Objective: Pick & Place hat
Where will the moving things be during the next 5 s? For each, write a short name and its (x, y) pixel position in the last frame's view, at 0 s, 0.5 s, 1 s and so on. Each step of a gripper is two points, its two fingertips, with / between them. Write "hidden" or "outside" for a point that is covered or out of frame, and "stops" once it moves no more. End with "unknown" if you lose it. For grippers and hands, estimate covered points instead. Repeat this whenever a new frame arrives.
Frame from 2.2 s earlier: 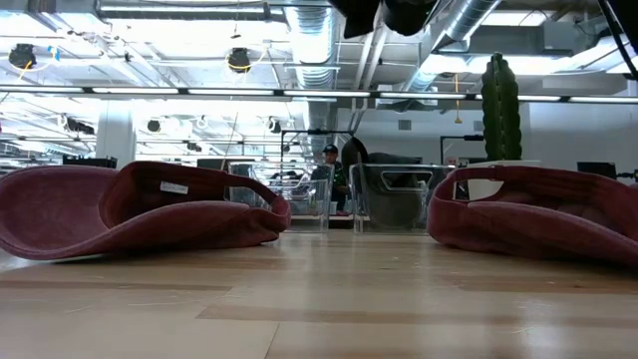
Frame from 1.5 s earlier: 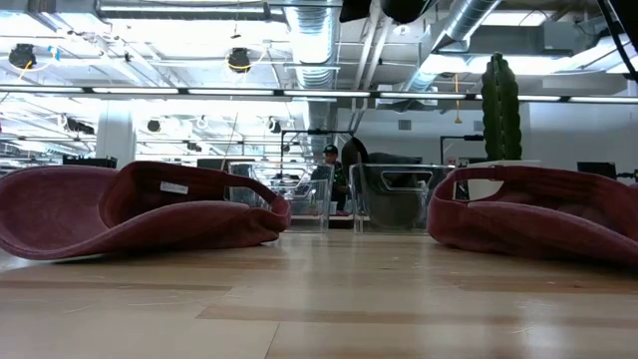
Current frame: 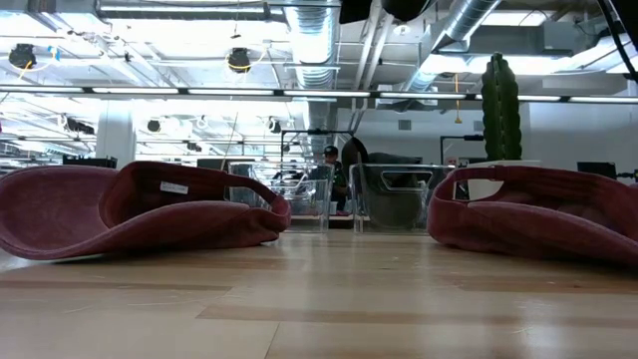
black baseball cap: hidden hidden hidden hidden hidden hidden hidden hidden (135, 10) (188, 45) (255, 89)
red baseball cap: (140, 210) (140, 210) (140, 210) (140, 210) (140, 210) (140, 210) (140, 210) (140, 210) (140, 210) (169, 211) (206, 211)
robot's right gripper: outside outside outside outside outside outside outside outside outside (240, 132)/(240, 132) (331, 117)/(331, 117)

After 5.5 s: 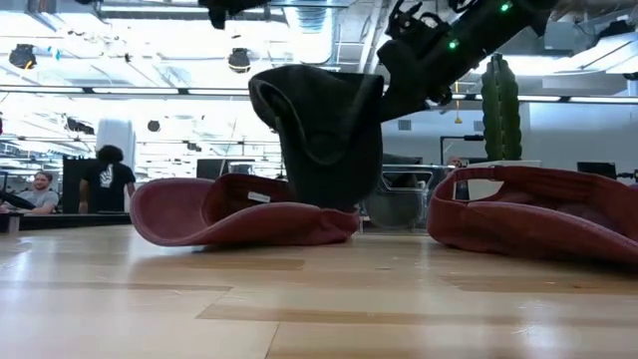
robot's left gripper: outside (303, 32)/(307, 27) (302, 40)/(305, 35) (298, 53)/(302, 49) (289, 69)/(294, 66) (288, 78)/(292, 75) (283, 78)/(286, 74) (283, 79)/(285, 75) (280, 82)/(283, 80) (279, 94)/(283, 93) (286, 88)/(288, 88)
robot's right gripper: (370, 120)/(370, 120) (373, 110)/(373, 110) (371, 139)/(372, 139) stops

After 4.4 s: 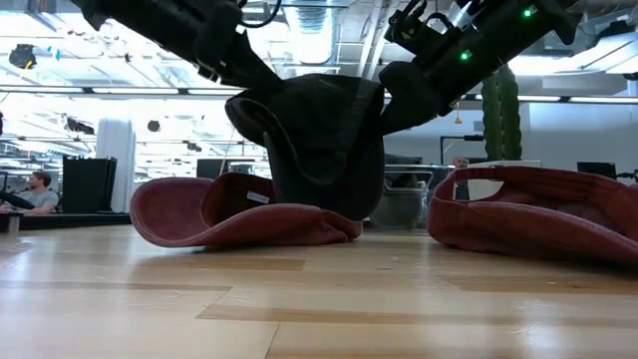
black baseball cap: (315, 142) (319, 146) (320, 143) (317, 145) (314, 133) (310, 96) (319, 66) (334, 89) (347, 112) (350, 118) (347, 122)
robot's left gripper: (279, 90)/(283, 89) (281, 94)/(285, 94) (291, 80)/(292, 79) (291, 79)/(292, 79) (296, 64)/(297, 63) (308, 8)/(308, 7) outside (330, 2)/(331, 1) (357, 20)/(358, 18) (357, 26)/(358, 25) (356, 28)/(357, 26)
robot's right gripper: (372, 134)/(372, 134) (372, 134)/(372, 134) (372, 134)/(372, 134) (368, 140)/(374, 137) (403, 76)/(405, 78) (436, 27)/(434, 34) (481, 31)/(475, 38) outside outside (393, 8)/(390, 31) (371, 25)/(370, 46)

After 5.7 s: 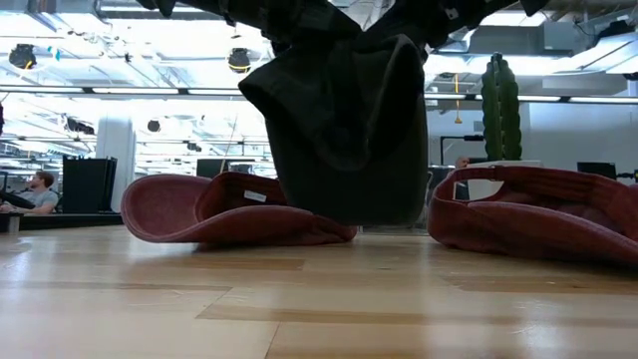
black baseball cap: (342, 128) (345, 102) (361, 58) (379, 75) (384, 104) (384, 127) (385, 148) (389, 168) (395, 173) stops
robot's left gripper: (355, 35)/(357, 31) (334, 8)/outside (296, 3)/outside (280, 16)/outside (275, 8)/outside (274, 1)/outside stops
robot's right gripper: (353, 48)/(353, 49) (353, 25)/(353, 26) outside (379, 18)/(379, 18) (385, 51)/(385, 51) (385, 81)/(385, 81) (375, 90)/(375, 90) (379, 127)/(379, 127) (392, 139)/(392, 139) (396, 139)/(396, 138) (392, 147)/(396, 146)

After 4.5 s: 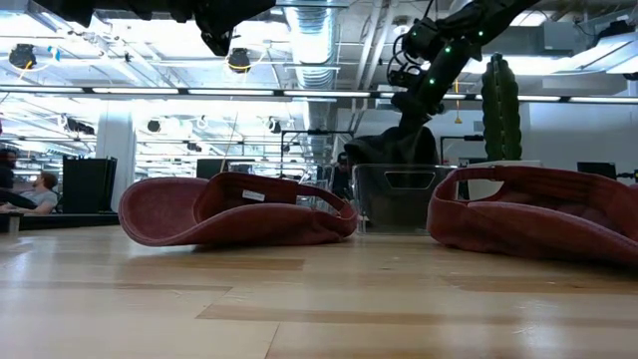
robot's right gripper: (396, 139)/(396, 138) (392, 147)/(396, 146) (396, 145)/(403, 141) (394, 139)/(398, 136) (386, 124)/(390, 123) (396, 64)/(399, 64) (402, 60)/(400, 65) (389, 144)/(388, 144) (389, 134)/(389, 134) (397, 146)/(397, 146) (389, 144)/(389, 144)

